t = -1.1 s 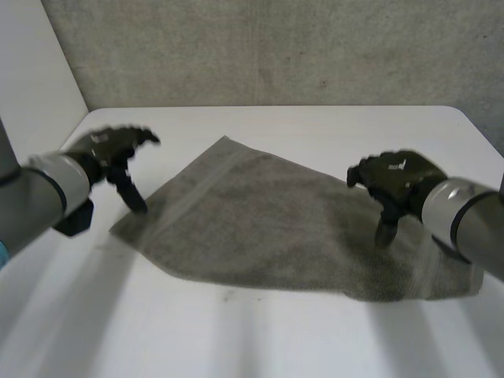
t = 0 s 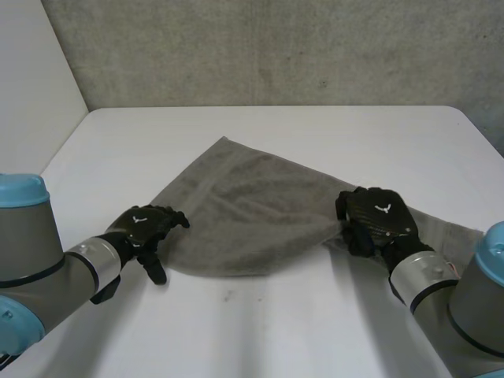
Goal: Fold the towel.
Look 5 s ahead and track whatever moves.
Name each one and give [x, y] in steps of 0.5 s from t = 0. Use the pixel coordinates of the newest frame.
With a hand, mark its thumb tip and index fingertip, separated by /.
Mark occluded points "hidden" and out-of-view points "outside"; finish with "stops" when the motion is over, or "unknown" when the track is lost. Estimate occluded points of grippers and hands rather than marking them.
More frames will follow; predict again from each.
gray towel: [277, 214] [277, 214] [278, 215] [276, 209] [266, 178] [256, 147] [253, 137] [281, 212] [291, 243] [290, 242] [286, 239]
left five-fingered robot hand: [161, 282]/[188, 226] [169, 274]/[186, 242] [178, 270]/[194, 244] [176, 248]/[188, 236] [168, 195]/[179, 184] [161, 142]/[170, 132] [159, 112]/[166, 101] [176, 170]/[183, 159] [178, 195]/[186, 186] [176, 200]/[184, 190] [176, 204]/[184, 194]
right five-fingered robot hand: [349, 236]/[341, 220] [349, 233]/[343, 218] [346, 237]/[339, 222] [347, 228]/[339, 214] [351, 181]/[343, 168] [356, 133]/[347, 121] [359, 109]/[347, 93] [356, 184]/[331, 137] [356, 256]/[324, 200] [346, 279]/[318, 240] [335, 266]/[316, 244]

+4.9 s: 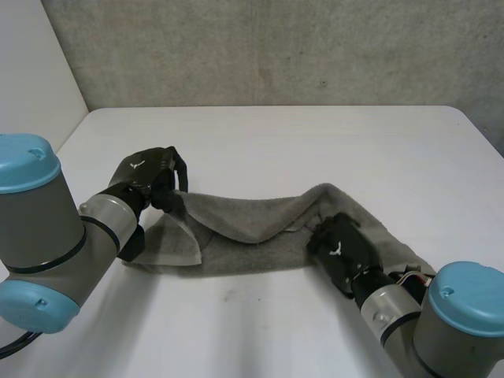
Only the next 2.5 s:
gray towel: [287, 240] [280, 235] [283, 236] [296, 238] [312, 214] [307, 173]
left five-fingered robot hand: [176, 204]/[184, 194] [176, 206]/[184, 195] [176, 206]/[184, 196] [162, 217]/[170, 208] [147, 185]/[155, 178] [157, 114]/[163, 110]
right five-fingered robot hand: [332, 273]/[311, 251] [348, 236]/[334, 214] [339, 252]/[321, 232] [384, 212]/[368, 195] [446, 131]/[434, 116] [441, 71]/[432, 57]

